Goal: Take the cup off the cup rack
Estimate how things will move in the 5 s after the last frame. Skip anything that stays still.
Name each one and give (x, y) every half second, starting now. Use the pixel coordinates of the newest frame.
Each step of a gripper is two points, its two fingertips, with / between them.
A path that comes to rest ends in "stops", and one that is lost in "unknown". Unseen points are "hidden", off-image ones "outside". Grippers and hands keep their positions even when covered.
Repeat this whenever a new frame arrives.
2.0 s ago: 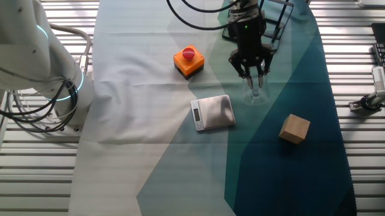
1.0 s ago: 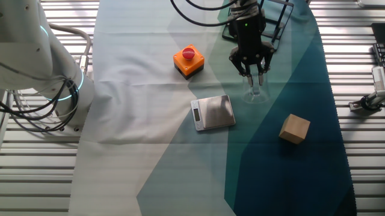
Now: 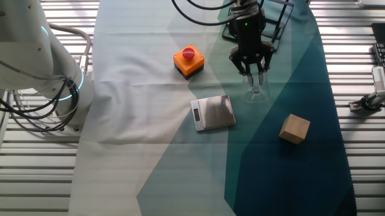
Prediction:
clear plastic cup with handle: (256, 85) (245, 83) (234, 80) (223, 78) stops
gripper: (254, 84)/(260, 83) (254, 84)/(260, 83) (254, 83)/(261, 82) (254, 83)/(261, 82) (254, 83)/(261, 82) (253, 82)/(260, 82) (253, 79)/(259, 81) (253, 77)/(258, 80) (250, 79)/(255, 82) (248, 79)/(253, 84) (247, 79)/(251, 84)

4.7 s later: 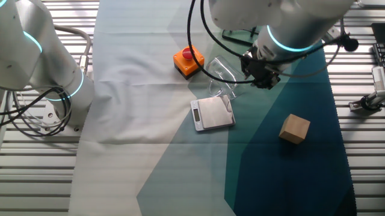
gripper: (248, 79)/(253, 84) (247, 80)/(251, 85) (245, 81)/(249, 86) (246, 79)/(249, 84) (245, 79)/(249, 84) (246, 79)/(249, 84) (245, 79)/(249, 84) (245, 79)/(249, 84) (244, 82)/(248, 87) (235, 91)/(239, 96) (230, 94)/(233, 99)

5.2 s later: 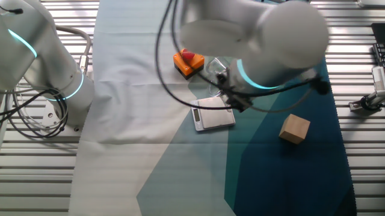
gripper: (224, 96)/(227, 101) (208, 97)/(211, 103) (204, 92)/(207, 98) (200, 92)/(204, 98) (203, 90)/(207, 96) (207, 87)/(211, 92) (211, 87)/(214, 92) (215, 89)/(219, 94) stops

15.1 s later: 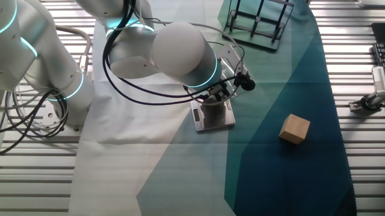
clear plastic cup with handle: (229, 76) (229, 75) (228, 74) (231, 74) (236, 73) (244, 72) (247, 73) (251, 74) (256, 74) (260, 74) (260, 74)
gripper: (219, 88)/(222, 92) (220, 88)/(222, 91) (220, 88)/(222, 91) (225, 89)/(227, 92) (227, 85)/(229, 87) (235, 83)/(237, 85) (238, 85)/(240, 87) (241, 86)/(243, 87) (245, 86)/(247, 87) (250, 85)/(253, 86) (251, 85)/(253, 86)

